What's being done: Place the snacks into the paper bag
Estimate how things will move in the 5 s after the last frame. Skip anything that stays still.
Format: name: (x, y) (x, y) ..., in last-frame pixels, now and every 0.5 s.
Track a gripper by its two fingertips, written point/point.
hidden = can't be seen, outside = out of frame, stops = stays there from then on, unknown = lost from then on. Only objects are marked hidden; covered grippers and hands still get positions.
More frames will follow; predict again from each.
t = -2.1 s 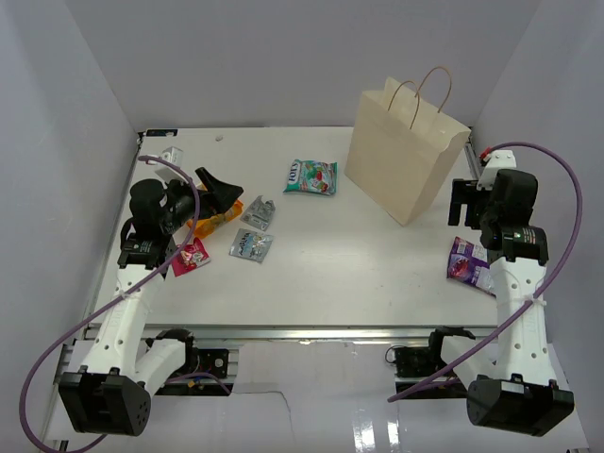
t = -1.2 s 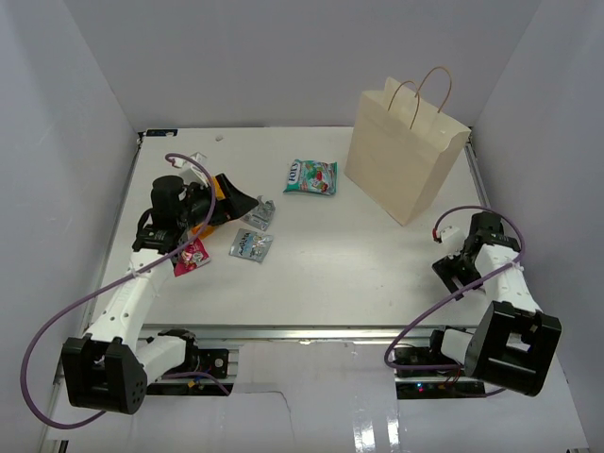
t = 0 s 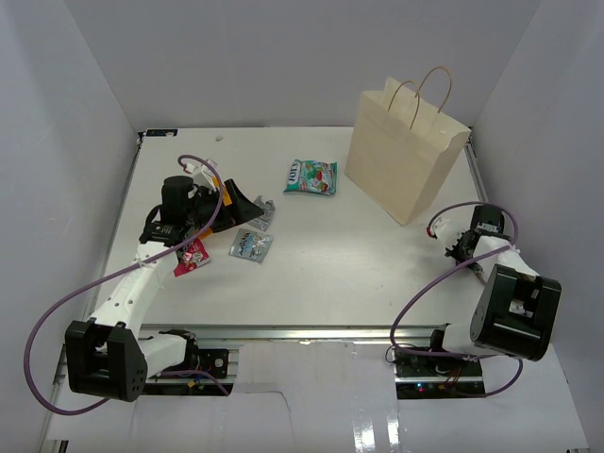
purple candy bag: (475, 265) (450, 227) (457, 123) (450, 94) (420, 132) hidden hidden hidden hidden hidden hidden
teal Fox's candy bag: (311, 177) (311, 177) (311, 177) (311, 177) (311, 177) (311, 177) (311, 177) (311, 179) (311, 190) (316, 199) (319, 219)
robot's left gripper: (243, 219)/(263, 211) (242, 219)/(263, 212) (242, 218)/(263, 211) (242, 217)/(262, 210) (243, 216)/(263, 208) (257, 192)/(280, 180) (275, 176)/(296, 166) (290, 181)/(300, 177) (295, 191)/(295, 191) (300, 191)/(300, 191) (301, 210)/(301, 210)
robot's right gripper: (475, 265)/(476, 264) (450, 234)/(451, 233) (458, 138)/(460, 137) (451, 102)/(452, 101) (440, 106)/(453, 96) (438, 128)/(458, 113) (422, 230)/(442, 217) (414, 239)/(432, 227) (390, 253)/(403, 240) (352, 223)/(366, 207) (324, 202)/(330, 177)

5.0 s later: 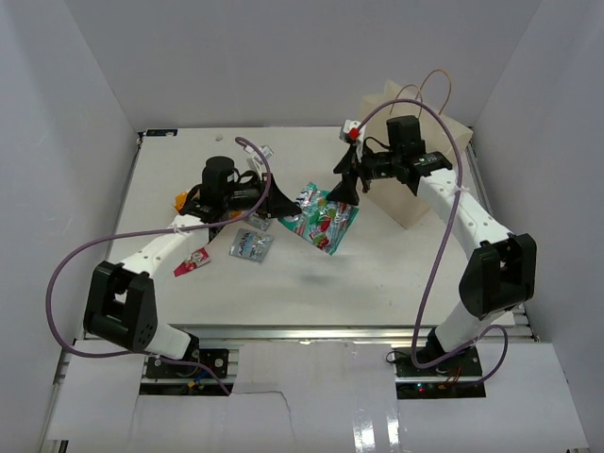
teal Fox's candy bag: (319, 218) (319, 226) (352, 173) (395, 103) (433, 64) (450, 73) hidden hidden hidden hidden hidden
robot's left gripper: (301, 210)/(301, 210) (300, 216)/(300, 216) (295, 212)/(304, 214) (258, 160)/(282, 164) (252, 207)/(277, 202) (244, 211)/(269, 203) (192, 197)/(211, 177) (175, 212)/(192, 191) (179, 224)/(192, 209) (189, 215)/(191, 212) (195, 206)/(195, 206)
robot's right gripper: (325, 197)/(332, 172) (315, 227)/(316, 213) (317, 222)/(317, 219) (342, 156)/(343, 152) (456, 41)/(460, 38) (437, 99)/(441, 98) (431, 99)/(465, 82) (414, 138)/(438, 108) (392, 188)/(405, 161) (389, 194)/(403, 167) (376, 201)/(386, 173)

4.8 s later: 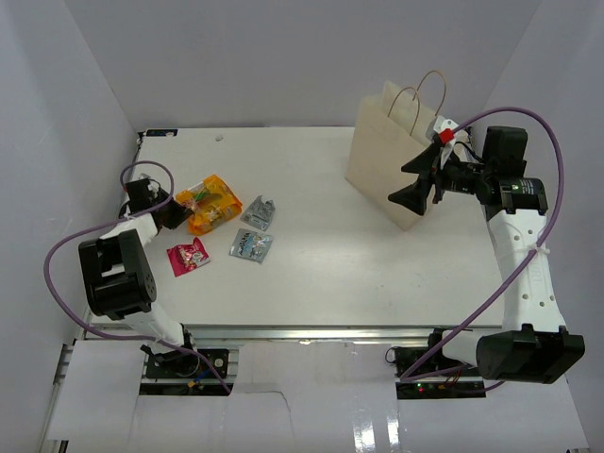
orange snack bag: (209, 205) (224, 205) (250, 211) (275, 195) (317, 133) (354, 79) (365, 63) (366, 62) (366, 62) (366, 63) (385, 73)
crumpled silver packet: (259, 213) (262, 213) (270, 213) stops
robot's left gripper: (191, 211)/(191, 211) (204, 198)/(204, 198) (236, 199)/(236, 199) (262, 196)/(262, 196) (298, 118)/(298, 118) (346, 50)/(346, 50) (351, 44)/(351, 44) (350, 41)/(350, 41) (350, 41)/(350, 41) (351, 42)/(351, 42) (366, 46)/(366, 46)
robot's right gripper: (387, 196)/(400, 169) (364, 206)/(371, 178) (337, 224)/(338, 194) (330, 202)/(334, 171) (396, 111)/(424, 81) (434, 116)/(470, 96) (419, 141)/(448, 124) (400, 144)/(422, 119) (399, 156)/(406, 143) (395, 158)/(399, 146) (390, 164)/(393, 153)

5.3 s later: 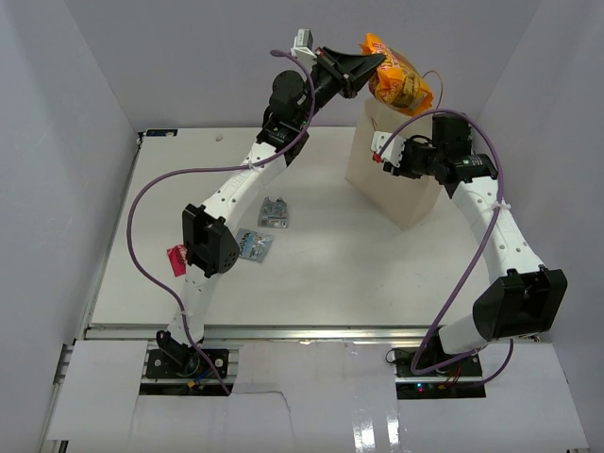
orange snack bag: (398, 79) (392, 94) (388, 115) (415, 116) hidden hidden hidden hidden hidden hidden hidden
crumpled silver packet: (274, 213) (274, 213) (274, 213) (274, 213) (274, 213) (274, 213) (274, 213) (274, 213) (274, 215) (308, 180) (383, 94)
robot's left gripper: (382, 54)/(382, 54) (383, 67)/(383, 67) (385, 70)/(385, 54) (383, 65)/(382, 50) (309, 75)/(318, 63) (220, 178)/(244, 170) (220, 248)/(242, 232) (224, 265)/(240, 244) (228, 270)/(244, 246) (233, 272)/(247, 247) (241, 256)/(260, 236)
robot's right gripper: (391, 164)/(394, 153) (391, 164)/(394, 154) (391, 167)/(394, 157) (392, 164)/(395, 156) (388, 141)/(407, 114) (344, 127)/(363, 94) (282, 214)/(299, 200) (271, 211)/(287, 197) (277, 210)/(279, 208) (301, 179)/(303, 175) (413, 73)/(419, 69)

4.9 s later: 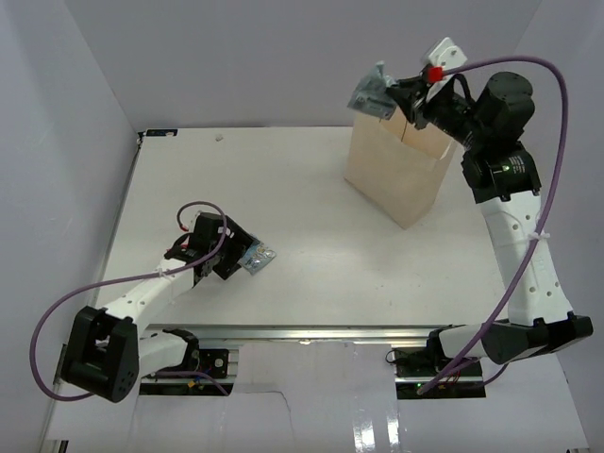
crumpled silver packet: (374, 93) (414, 97) hidden hidden hidden hidden hidden hidden hidden hidden hidden
silver and blue packet: (253, 255) (253, 255) (253, 255) (254, 258) (269, 248) (318, 180) (377, 72) (391, 85) (394, 87) (392, 86) (380, 92)
robot's left gripper: (240, 264)/(257, 241) (238, 249)/(260, 230) (238, 250)/(258, 234) (247, 255)/(264, 245) (259, 251)/(262, 250) (318, 175)/(320, 174) (369, 48)/(369, 47) (385, 75)/(384, 73) (385, 78)/(385, 76) (379, 76)/(378, 74) (380, 83)/(377, 73)
robot's right gripper: (387, 88)/(392, 83) (429, 92)/(435, 90) (422, 110)/(462, 93) (428, 136)/(467, 121) (413, 154)/(448, 127) (409, 165)/(440, 136) (455, 132)/(499, 120) (450, 147)/(491, 139) (445, 155)/(486, 146) (442, 159)/(482, 150) (442, 159)/(482, 150)

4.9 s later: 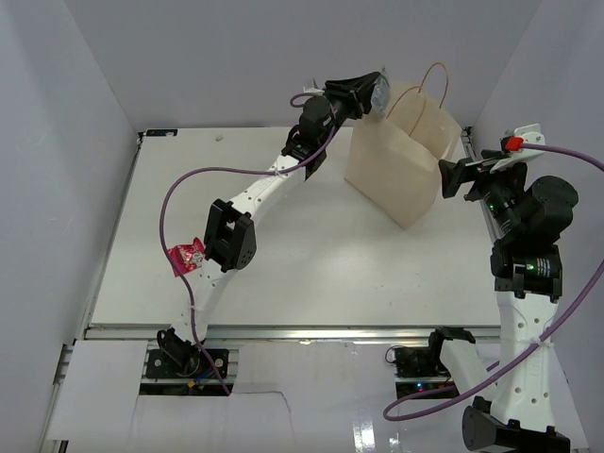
silver and blue packet: (380, 92) (380, 94) (378, 93) (375, 89) (374, 87) (376, 85) (383, 93) (389, 101) stops
robot's left gripper: (380, 83)/(377, 73) (377, 89)/(375, 78) (375, 84)/(373, 71) (373, 81)/(370, 67) (369, 76)/(364, 54) (371, 77)/(364, 52) (374, 80)/(367, 53) (374, 79)/(368, 52) (352, 79)/(355, 53) (237, 115)/(257, 105) (220, 170)/(245, 160)
robot's right gripper: (442, 159)/(483, 150) (441, 161)/(481, 152) (440, 164)/(479, 155) (436, 166)/(475, 158) (433, 170)/(470, 162) (432, 171)/(469, 163) (432, 172)/(469, 164) (430, 173)/(467, 166) (431, 139)/(465, 129) (413, 97)/(432, 89) (405, 113)/(421, 105)

